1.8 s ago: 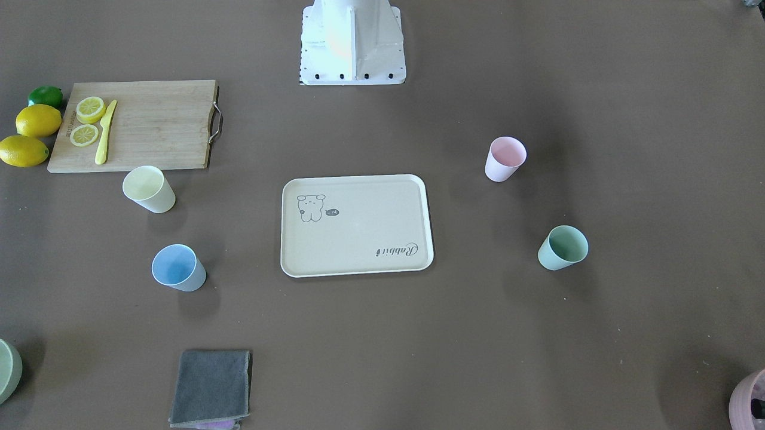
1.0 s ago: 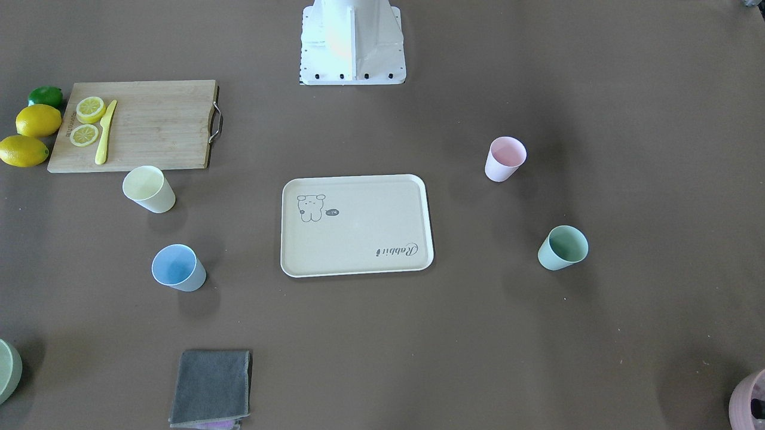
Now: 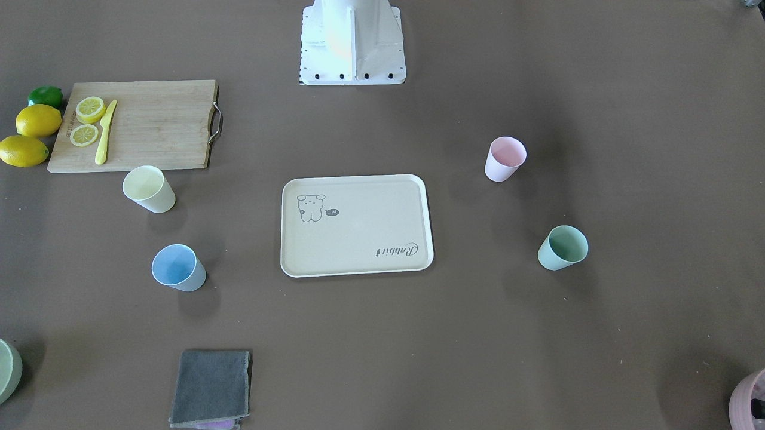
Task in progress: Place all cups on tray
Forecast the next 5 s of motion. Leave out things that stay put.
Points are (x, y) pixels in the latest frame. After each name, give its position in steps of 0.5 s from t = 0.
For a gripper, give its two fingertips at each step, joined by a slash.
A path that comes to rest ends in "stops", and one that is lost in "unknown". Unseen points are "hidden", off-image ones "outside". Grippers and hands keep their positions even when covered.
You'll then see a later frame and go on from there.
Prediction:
robot's left gripper: outside outside outside outside outside outside outside outside (732, 223)/(689, 227) (642, 224)/(599, 226) (618, 228)/(576, 228)

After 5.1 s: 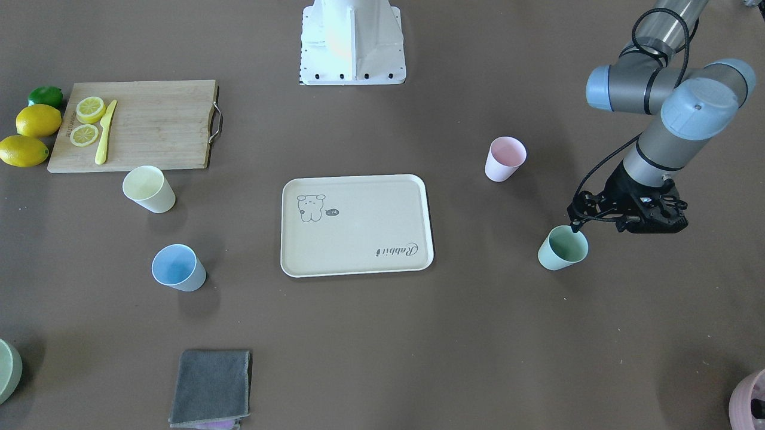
green cup: (563, 247) (563, 247) (563, 247) (559, 254) (555, 260) (542, 263) (488, 250) (434, 238) (415, 233) stops
robot's left gripper: (617, 229)/(575, 229) (610, 238)/(569, 238) (604, 246)/(572, 247) (583, 252)/(579, 253) (586, 258)/(584, 258) (564, 265)/(562, 265) (482, 249)/(481, 249) (436, 231)/(435, 231) (432, 230)/(431, 230) (439, 231)/(427, 233) (478, 229)/(434, 234)

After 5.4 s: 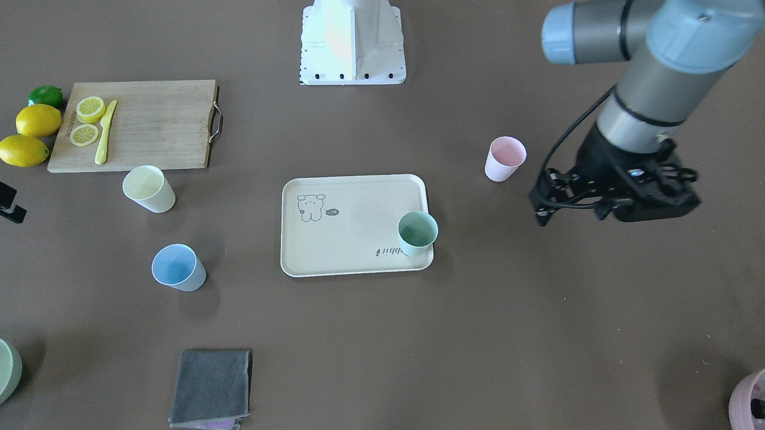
pale yellow cup: (148, 189) (148, 189) (148, 189) (148, 189) (148, 189) (148, 189) (148, 189) (148, 189) (148, 189) (155, 188) (181, 187)
robot's left gripper: (598, 216)/(544, 221) outside/(732, 162) outside/(730, 182) outside/(719, 188) outside/(716, 209) outside/(714, 219) outside/(711, 216) outside/(709, 212) outside/(708, 207) outside/(707, 203) outside/(707, 201)
robot's right gripper: (19, 217)/outside (35, 175)/outside (46, 168)/outside (55, 169)/(4, 177) (106, 195)/(53, 198) (143, 191)/(93, 194) (128, 185)/(81, 189) (142, 182)/(98, 186) (149, 182)/(113, 185) (145, 187)/(142, 188) (155, 190)/(153, 190)

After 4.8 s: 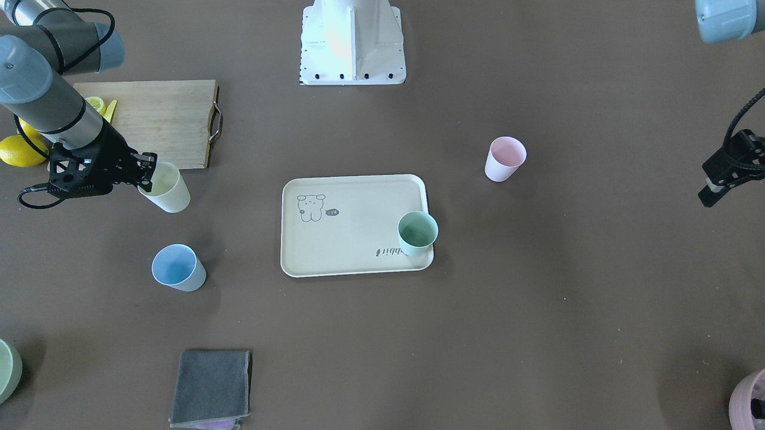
pale yellow cup: (164, 186) (212, 187) (260, 188) (308, 189) (311, 193) (308, 198) stops
robot's left gripper: outside/(707, 201) outside/(705, 200) (754, 202)/(690, 200) (707, 188)/(649, 186) (669, 154)/(621, 151) (624, 143)/(581, 141) (588, 141)/(546, 140) (557, 144)/(517, 146) (546, 150)/(510, 151) (527, 157)/(510, 157) (515, 155)/(513, 155)
robot's right gripper: (150, 189)/(148, 189) (192, 195)/(191, 196) (274, 192)/(272, 192) (297, 189)/(295, 189) (297, 193)/(295, 193) (294, 197)/(291, 198) (307, 196)/(275, 199) (285, 196)/(238, 197) (248, 201)/(200, 201) (235, 206)/(186, 205) (223, 210)/(174, 208)

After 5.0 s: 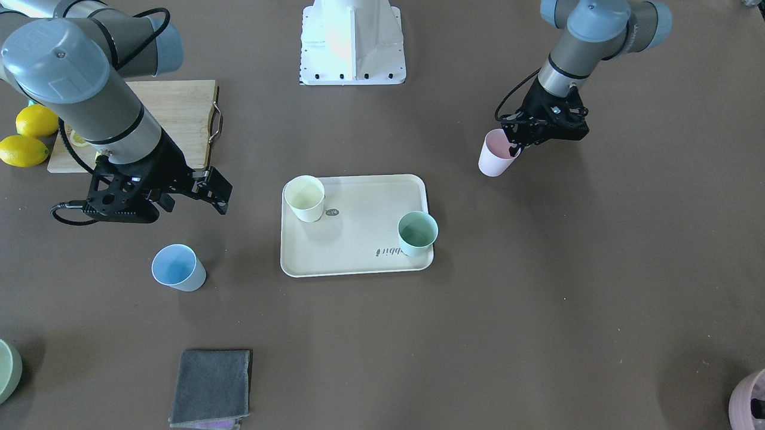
pink cup: (498, 152) (461, 158) (423, 164) (399, 171) (394, 180) stops
robot's left gripper: (514, 155)/(513, 155) (480, 165)/(479, 165) (431, 163)/(430, 163) (414, 172)/(413, 172) (408, 186)/(407, 186) (424, 188)/(401, 189) (454, 174)/(410, 175) (477, 172)/(430, 173) stops
robot's right gripper: (224, 210)/(175, 208) (209, 215)/(159, 212) (173, 229)/(122, 226) (154, 250)/(102, 246) (150, 254)/(98, 250) (150, 255)/(98, 251) (153, 270)/(101, 265) (169, 283)/(121, 281) (172, 272)/(125, 272) (179, 264)/(137, 264) (174, 265)/(161, 264)

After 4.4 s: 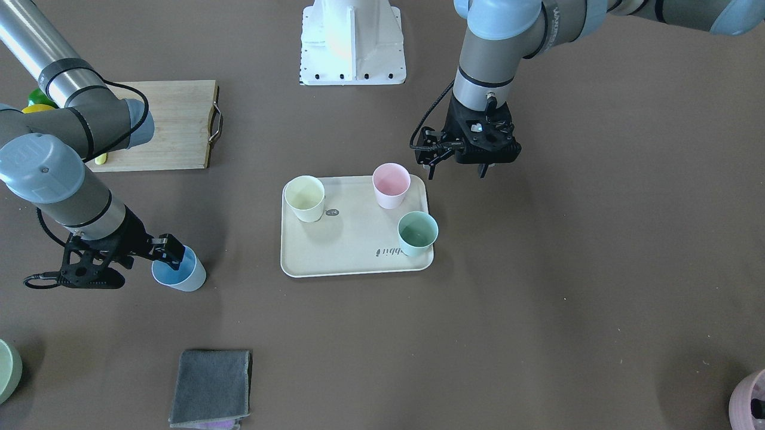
blue cup: (178, 268) (189, 268) (200, 268) (215, 266) (252, 257) (288, 248) (304, 244) (308, 241) stops
robot's left gripper: (479, 176)/(432, 177) (479, 176)/(432, 177) (482, 177)/(435, 178) (507, 188)/(457, 187) (533, 194)/(483, 194) (551, 198)/(500, 199) (556, 200)/(505, 201) (557, 200)/(505, 202) (557, 200)/(505, 201) (590, 204)/(534, 203) (688, 210)/(627, 205)
robot's right gripper: (177, 266)/(133, 265) (178, 264)/(157, 263) (168, 270)/(166, 270) (212, 267)/(210, 267) (275, 248)/(273, 248) (286, 247)/(284, 247) (293, 243)/(291, 243) (300, 239)/(293, 239) (311, 238)/(270, 236) (252, 220)/(200, 216) (79, 218)/(21, 220)

